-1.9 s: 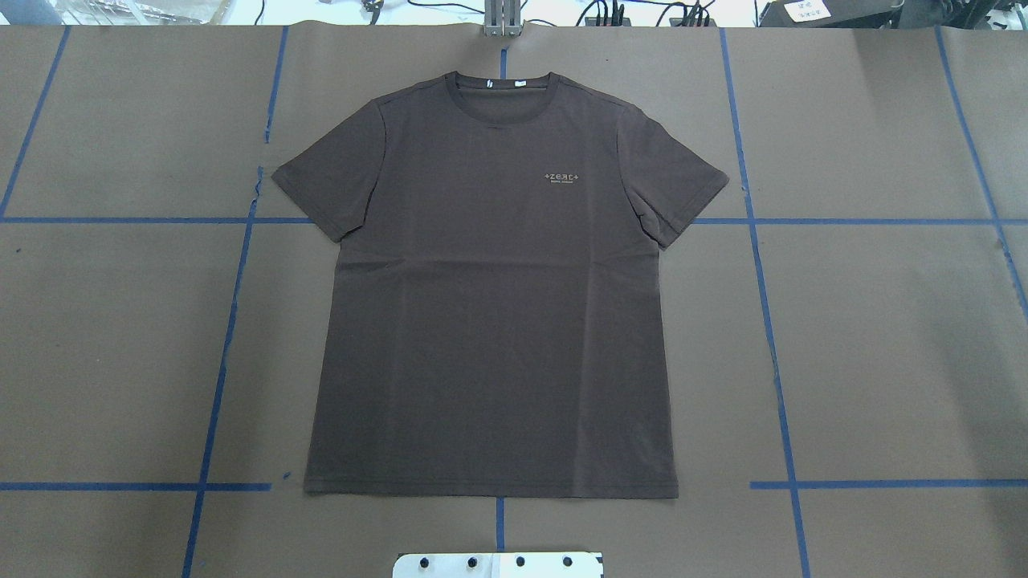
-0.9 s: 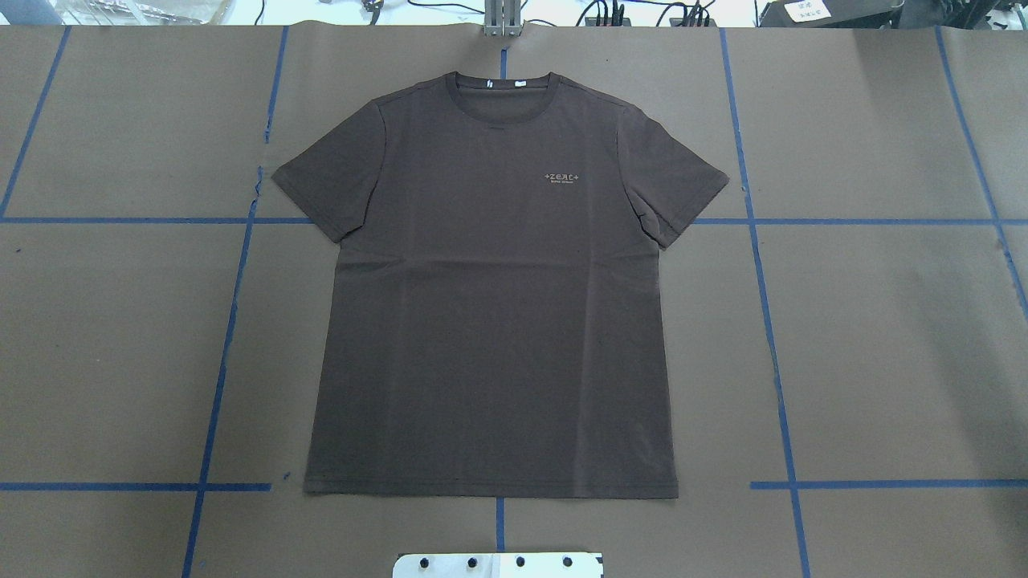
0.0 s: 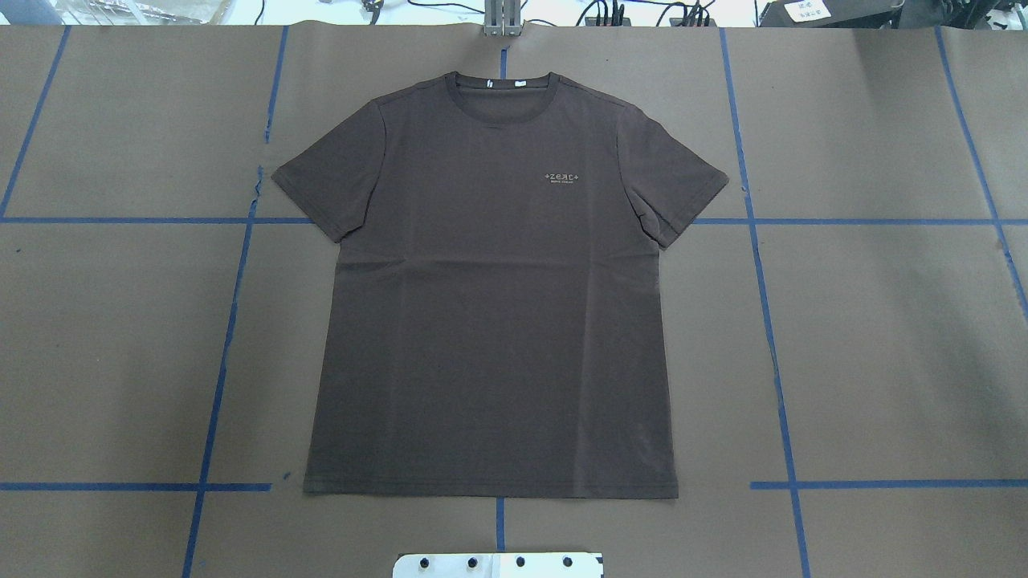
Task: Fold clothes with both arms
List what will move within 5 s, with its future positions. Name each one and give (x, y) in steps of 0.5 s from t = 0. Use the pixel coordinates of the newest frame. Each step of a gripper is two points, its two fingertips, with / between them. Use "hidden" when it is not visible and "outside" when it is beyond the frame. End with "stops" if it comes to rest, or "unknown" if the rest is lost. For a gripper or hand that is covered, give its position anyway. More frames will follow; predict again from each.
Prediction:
robot's right gripper: outside (857, 107)/(913, 108) (719, 144)/(765, 150) (700, 171)/(734, 174) (708, 172)/(743, 172) (706, 172)/(739, 172) (704, 177)/(735, 177) (709, 175)/(717, 175) (685, 155)/(685, 155) (625, 148)/(626, 148) (607, 152)/(608, 152)

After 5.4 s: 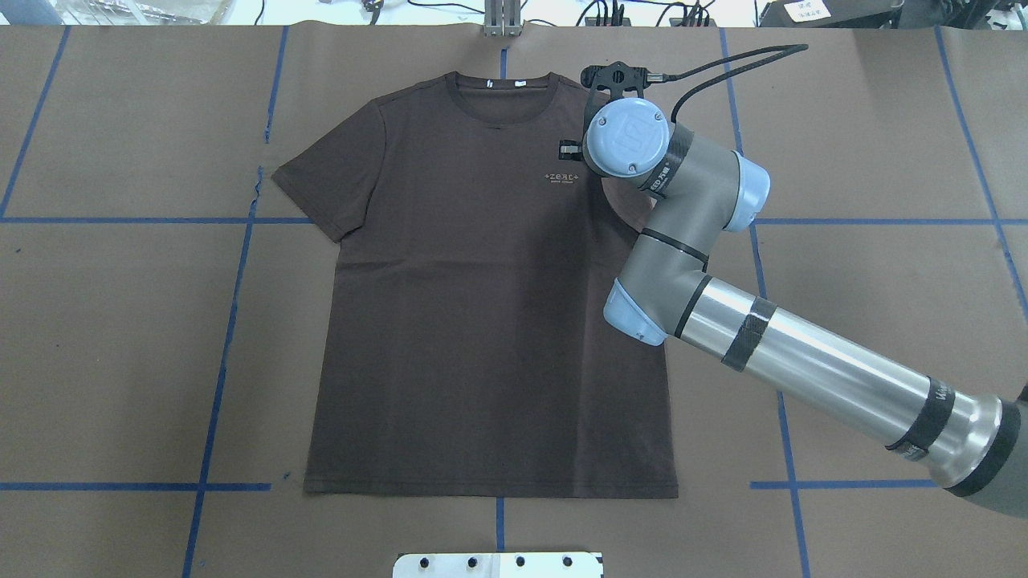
robot's left gripper: outside outside outside outside/(6, 99) (124, 114)/(168, 120) (211, 140)/(243, 140) (253, 161)/(281, 158) (262, 166)/(289, 164) (266, 172)/(293, 170) (274, 175)/(293, 174) (292, 169)/(293, 169)
robot's right gripper: (597, 155)/(599, 155) (583, 130)/(624, 130) (670, 66)/(732, 59) (834, 45)/(893, 33) (925, 68)/(982, 55) (933, 76)/(990, 63) stops

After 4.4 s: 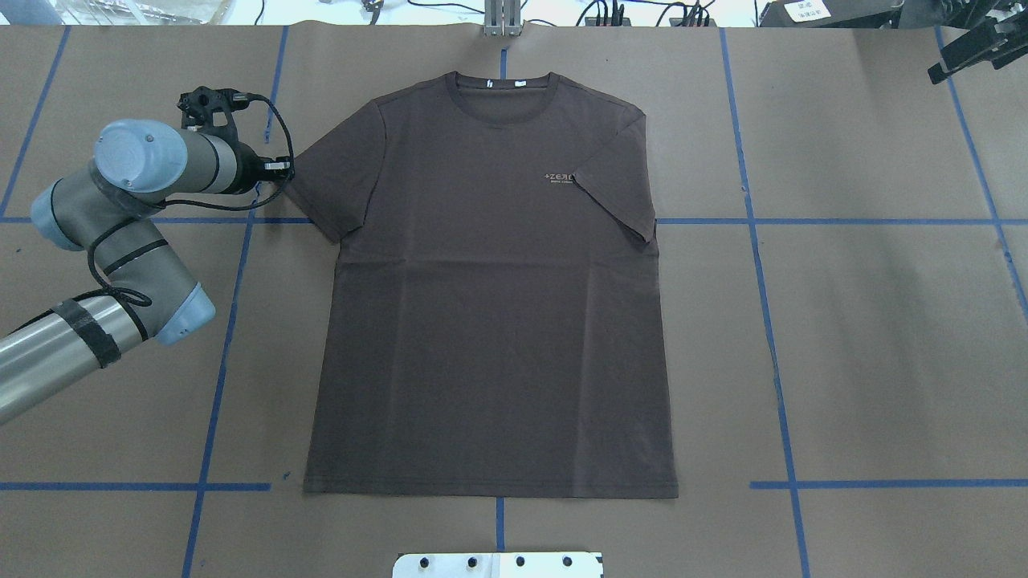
robot's left gripper: (272, 175)/(293, 173) (290, 170)/(291, 170) (340, 161)/(341, 161) (405, 171)/(406, 171) (406, 173)/(408, 173) (367, 177)/(410, 177) (327, 201)/(385, 202) (276, 268)/(336, 267) (283, 385)/(334, 373) (289, 467)/(328, 455) (298, 491)/(329, 481)
robot's right gripper: (934, 77)/(991, 63) (934, 77)/(991, 63) (934, 76)/(991, 62) (933, 75)/(991, 62) (930, 76)/(987, 64) (844, 98)/(904, 93) (706, 186)/(770, 197) (667, 338)/(732, 358) (650, 407)/(714, 431) stops

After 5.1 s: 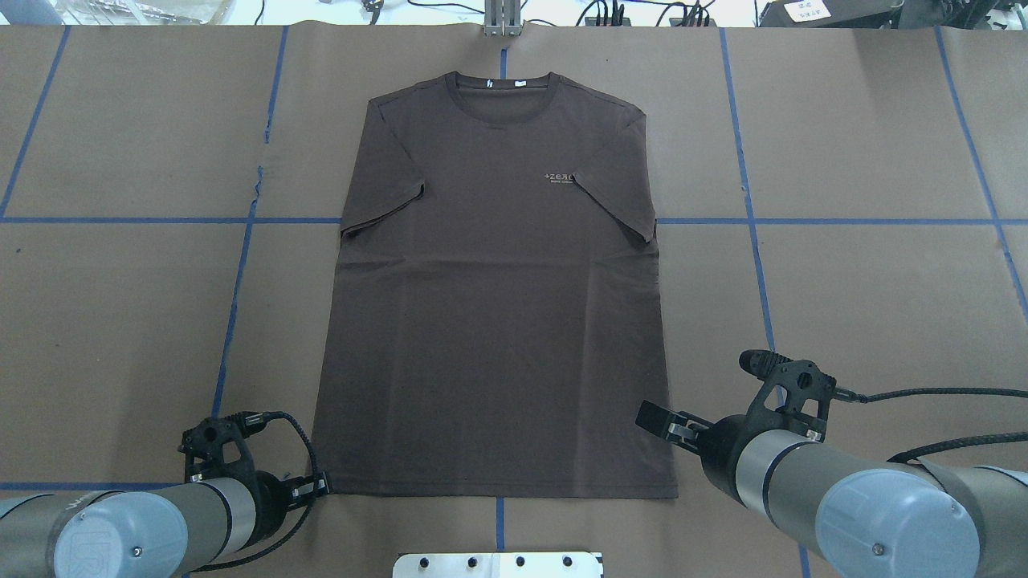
robot's left gripper: (301, 491)/(328, 482) (301, 493)/(329, 485) (302, 494)/(328, 486) (304, 494)/(326, 487) (314, 492)/(326, 489) (325, 491)/(326, 490) (347, 489)/(347, 489) stops
robot's right gripper: (648, 412)/(712, 436) (647, 411)/(711, 436) (646, 411)/(710, 435) (647, 410)/(711, 434) (647, 410)/(711, 434) (641, 422)/(702, 447) (652, 467)/(702, 488) (653, 486)/(696, 503) (652, 490)/(694, 505) (656, 490)/(692, 503) (668, 489)/(677, 492)

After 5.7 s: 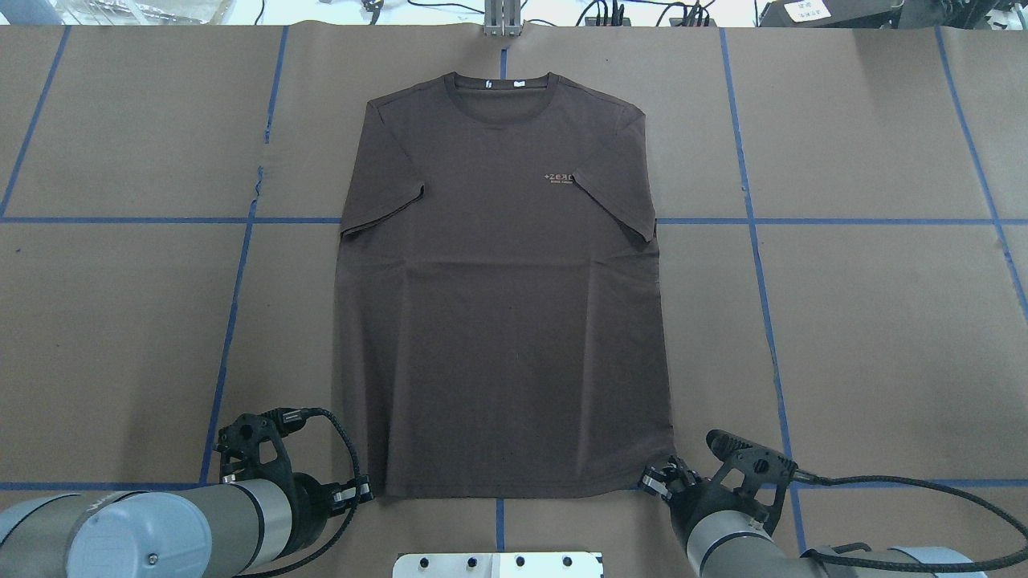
dark grey T-shirt: (503, 291) (505, 335) (502, 338) (497, 288) (494, 259) (491, 253) (487, 250) stops
robot's left gripper: (360, 493)/(361, 493) (335, 530)/(335, 530) (312, 482)/(313, 482) (293, 328)/(294, 328) (289, 231)/(290, 231) (314, 197)/(315, 197) (320, 163)/(320, 163) (323, 162)/(323, 162) (316, 169)/(335, 169) (283, 171)/(340, 178) (291, 261)/(339, 256)
robot's right gripper: (673, 464)/(675, 465) (711, 471)/(713, 472) (720, 428)/(721, 429) (732, 289)/(733, 290) (696, 188)/(697, 189) (645, 145)/(646, 145) (624, 130)/(625, 130) (626, 141)/(626, 141) (624, 157)/(633, 159) (631, 138)/(683, 145) (633, 136)/(691, 142)

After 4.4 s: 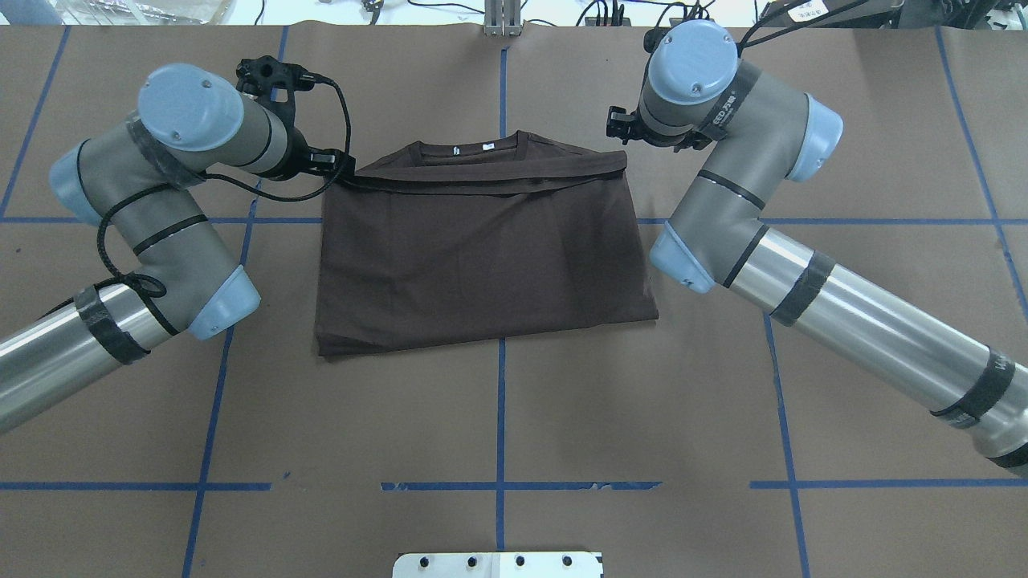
dark grey T-shirt: (483, 244) (483, 244) (483, 244) (483, 244) (483, 245) (471, 237) (444, 216) (420, 190) (408, 172) stops
robot's left gripper: (289, 169)/(341, 175) (283, 247)/(338, 244) (315, 314)/(340, 309) (322, 332)/(346, 328) (330, 338)/(343, 336) (317, 328)/(318, 328) (268, 221)/(269, 221) (279, 109)/(280, 109) (266, 75)/(280, 76) (200, 40)/(255, 51) (217, 62)/(270, 70)
robot's right gripper: (629, 140)/(674, 147) (633, 136)/(691, 142) (634, 136)/(692, 143) (635, 137)/(693, 144) (637, 138)/(695, 145) (637, 139)/(696, 145) (638, 139)/(696, 146) (634, 135)/(692, 142) (608, 146)/(666, 157) (546, 153)/(593, 165) (522, 167)/(554, 175)

